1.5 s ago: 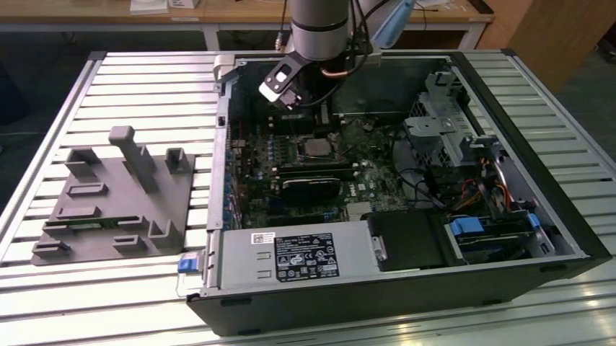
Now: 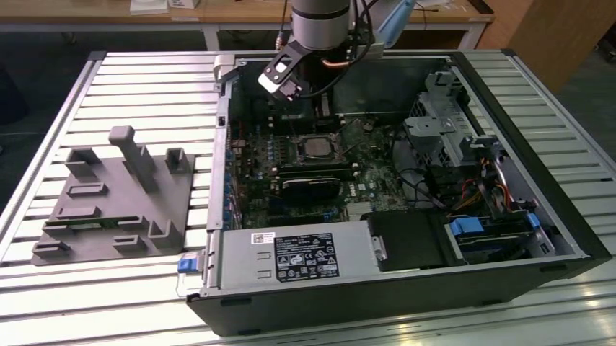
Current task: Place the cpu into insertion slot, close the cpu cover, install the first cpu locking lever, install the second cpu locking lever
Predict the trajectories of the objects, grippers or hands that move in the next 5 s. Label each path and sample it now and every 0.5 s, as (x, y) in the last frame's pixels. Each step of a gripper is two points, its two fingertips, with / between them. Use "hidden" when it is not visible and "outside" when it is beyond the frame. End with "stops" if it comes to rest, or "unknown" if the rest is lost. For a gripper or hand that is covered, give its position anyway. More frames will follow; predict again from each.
gripper: (322, 136)/(322, 136) (323, 135)/(323, 135) (323, 133)/(323, 133) (323, 133)/(323, 133) (323, 133)/(323, 133) (324, 133)/(324, 133) (328, 133)/(328, 133) (331, 133)/(331, 132) (335, 132)/(335, 132) (338, 132)/(338, 132) (341, 132)/(341, 131)

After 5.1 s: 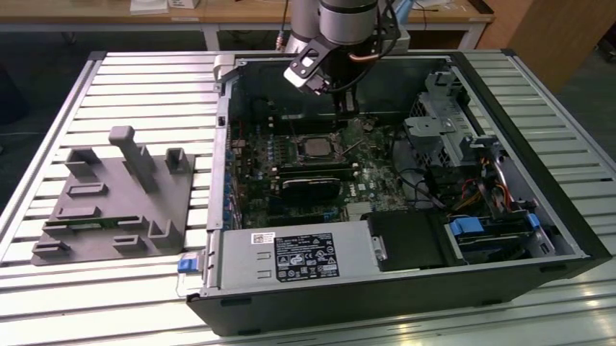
gripper: (341, 132)/(341, 131) (344, 131)/(344, 131) (347, 131)/(347, 131) (350, 131)/(350, 130) (355, 130)/(355, 130) (360, 129)/(359, 129) (364, 129)/(364, 129) (368, 128)/(368, 128) stops

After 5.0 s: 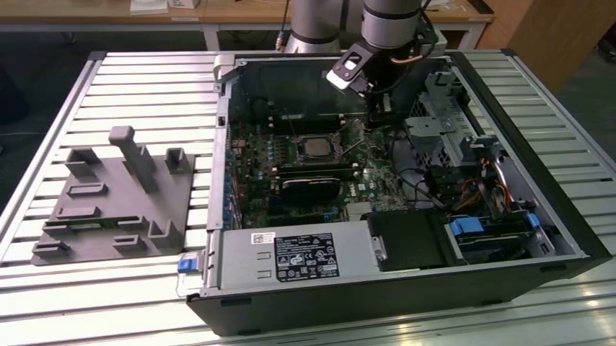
metal cpu locking lever: (352, 147) (351, 146) (350, 145) (349, 145) (348, 143) (344, 142) (338, 141) (330, 141) (326, 142) (323, 144) (321, 145)
gripper: (371, 131)/(371, 131) (371, 131)/(371, 131) (367, 132)/(367, 132) (360, 133)/(360, 133) (360, 133)/(360, 133) (356, 133)/(356, 133) (347, 134)/(347, 134) (337, 135)/(337, 134) (328, 136)/(328, 136) (323, 142)/(323, 142) (321, 145)/(321, 144)

